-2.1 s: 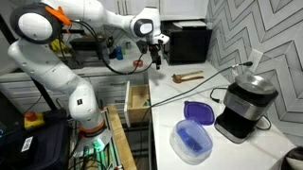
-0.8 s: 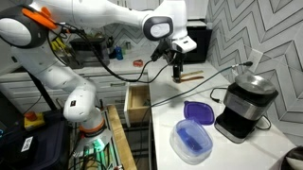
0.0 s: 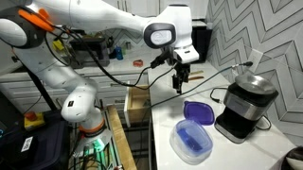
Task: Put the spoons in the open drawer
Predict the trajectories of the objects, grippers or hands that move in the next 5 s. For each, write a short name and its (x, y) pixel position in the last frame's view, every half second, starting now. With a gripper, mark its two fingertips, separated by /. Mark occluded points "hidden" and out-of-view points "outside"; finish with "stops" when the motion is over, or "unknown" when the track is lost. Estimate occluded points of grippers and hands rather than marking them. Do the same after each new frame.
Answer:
gripper: (180, 93)/(186, 83) (182, 128)/(197, 117) (180, 163)/(199, 151) (181, 163)/(199, 151) outside outside outside outside outside outside outside

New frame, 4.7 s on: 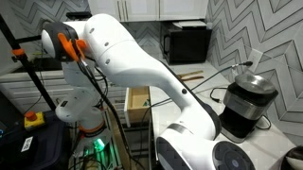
red plastic spoon: hidden hidden hidden hidden (185, 136) (170, 105) (161, 97) (158, 95) (152, 93) (145, 90) (140, 88)
pink plastic spoon: hidden hidden hidden (184, 161) (182, 133) (170, 103) (160, 96) (156, 95) (152, 93) (146, 90) (142, 89)
gripper: outside outside outside outside (182, 137)/(183, 134) (169, 106)/(169, 104) (161, 98)/(160, 96) (161, 98)/(160, 96) (156, 92)/(154, 90) (147, 88)/(145, 87) (142, 88)/(140, 87)

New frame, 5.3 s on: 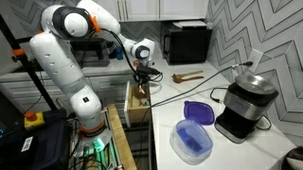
red plastic spoon: (140, 89) (138, 96) (135, 103) (135, 103) (135, 103) (135, 103) (135, 103) (136, 103) (141, 102) (145, 102) (147, 102)
pink plastic spoon: (142, 89) (140, 97) (139, 103) (139, 103) (139, 103) (139, 103) (139, 103) (140, 103) (145, 103) (149, 103) hidden
wooden drawer with white front: (138, 103) (138, 103) (138, 103) (138, 103) (138, 103) (138, 103) (138, 103) (139, 103) (143, 103) (148, 102) (150, 102)
gripper: (141, 88)/(139, 87) (142, 87)/(136, 87) (143, 84)/(133, 84) (140, 84)/(129, 84) (131, 83)/(121, 84) (134, 85)/(124, 87) (134, 87)/(125, 90) (137, 87)/(128, 91) (142, 85)/(133, 90) (145, 84)/(137, 90) (148, 82)/(140, 89)

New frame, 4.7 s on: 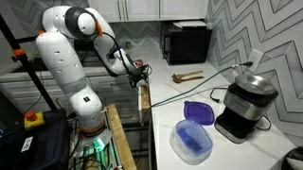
gripper: (147, 83)/(139, 89) (148, 82)/(141, 89) (149, 83)/(142, 90) (149, 83)/(143, 90) (150, 82)/(143, 90) (150, 82)/(144, 90) (150, 78)/(145, 86) (151, 77)/(145, 85) (149, 72)/(142, 79) (148, 70)/(139, 73) (144, 65)/(135, 65)

